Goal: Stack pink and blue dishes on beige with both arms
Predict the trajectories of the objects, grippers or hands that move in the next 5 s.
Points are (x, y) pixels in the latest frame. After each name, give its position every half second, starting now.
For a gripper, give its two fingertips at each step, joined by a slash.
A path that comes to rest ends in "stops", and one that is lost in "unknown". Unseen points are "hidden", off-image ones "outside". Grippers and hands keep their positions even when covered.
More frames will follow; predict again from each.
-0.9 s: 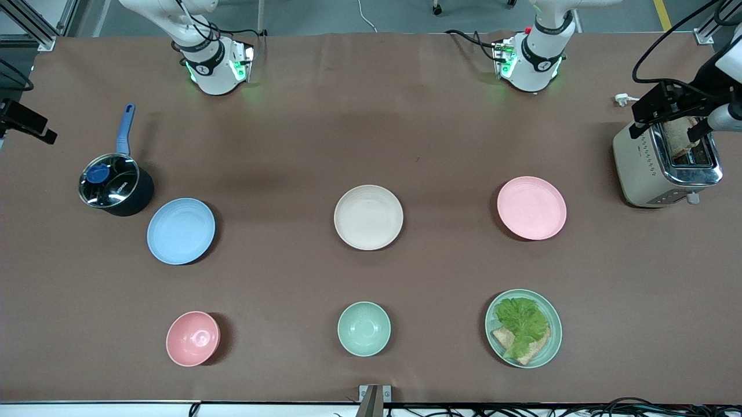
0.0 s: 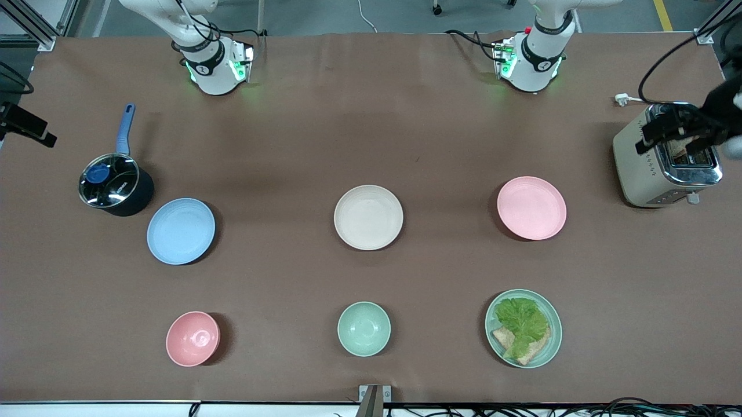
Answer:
blue plate: (181, 231) (181, 231) (181, 231) (181, 231) (182, 231) (183, 232) (156, 227) (181, 225) (226, 227) (274, 224) (316, 210)
pink plate: (532, 207) (532, 207) (532, 207) (531, 208) (529, 209) (527, 210) (504, 202) (440, 189) (392, 198) (373, 212) (369, 215)
robot's left gripper: (638, 152)/(684, 153) (597, 188)/(633, 191) (563, 207)/(593, 214) (548, 209)/(571, 216) (548, 212)/(566, 219) (553, 216)/(555, 217) (548, 212)/(550, 213) (465, 189)/(467, 190) (412, 201)/(414, 201) (402, 208)/(406, 208) (392, 221)/(412, 222)
robot's right gripper: (6, 137)/(53, 143) (44, 190)/(79, 191) (96, 223)/(121, 220) (126, 230)/(144, 226) (149, 229)/(161, 227) (157, 229)/(159, 229) (125, 224)/(126, 224) (145, 220)/(147, 220) (190, 222)/(191, 222) (241, 218)/(242, 218) (287, 200)/(289, 200)

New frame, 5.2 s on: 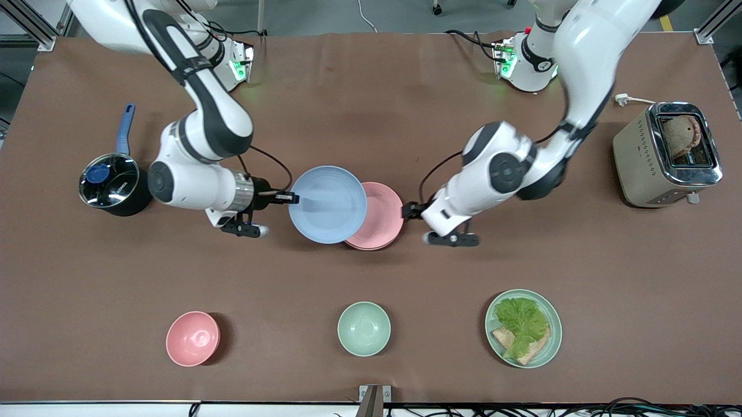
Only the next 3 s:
blue plate: (328, 204) (361, 205) (369, 207) (369, 212) stops
robot's left gripper: (405, 219)/(432, 221) (476, 203)/(514, 204) (571, 178)/(618, 180) (624, 144)/(677, 145) (654, 129)/(708, 129) (649, 125)/(702, 125) (647, 129)/(699, 129)
robot's right gripper: (295, 199)/(297, 199) (330, 198)/(332, 199) (339, 199)/(340, 200) (335, 199)/(344, 200) (248, 207)/(280, 208) (95, 187)/(133, 195) outside/(40, 149)

